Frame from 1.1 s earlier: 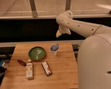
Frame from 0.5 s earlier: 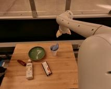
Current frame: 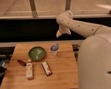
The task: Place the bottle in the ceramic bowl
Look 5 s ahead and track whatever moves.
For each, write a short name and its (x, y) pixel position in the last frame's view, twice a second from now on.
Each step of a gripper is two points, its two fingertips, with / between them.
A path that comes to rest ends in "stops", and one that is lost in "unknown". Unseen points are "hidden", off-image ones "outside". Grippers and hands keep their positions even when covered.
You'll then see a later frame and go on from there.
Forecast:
robot's right gripper: (57, 37)/(68, 34) (57, 37)/(68, 34) (57, 37)/(68, 34) (52, 39)/(63, 34) (38, 43)/(48, 37) (36, 44)/(45, 38) (35, 47)/(44, 40) (28, 57)/(38, 49) (24, 60)/(34, 52) (24, 62)/(34, 54) (25, 69)/(36, 61)

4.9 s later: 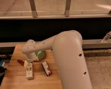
white plastic bottle: (29, 70) (29, 70) (29, 70) (30, 70) (30, 70) (30, 70) (30, 67) (32, 59) (36, 49) (36, 50) (34, 51)
robot's right gripper: (26, 68)/(36, 60) (24, 71)/(35, 63) (23, 72)/(35, 64) (23, 71)/(34, 64) (25, 71)/(33, 66) (28, 69)/(30, 68) (29, 67)/(30, 66) (30, 57)/(30, 57) (35, 48)/(35, 47) (34, 48)/(34, 48) (32, 50)/(34, 48)

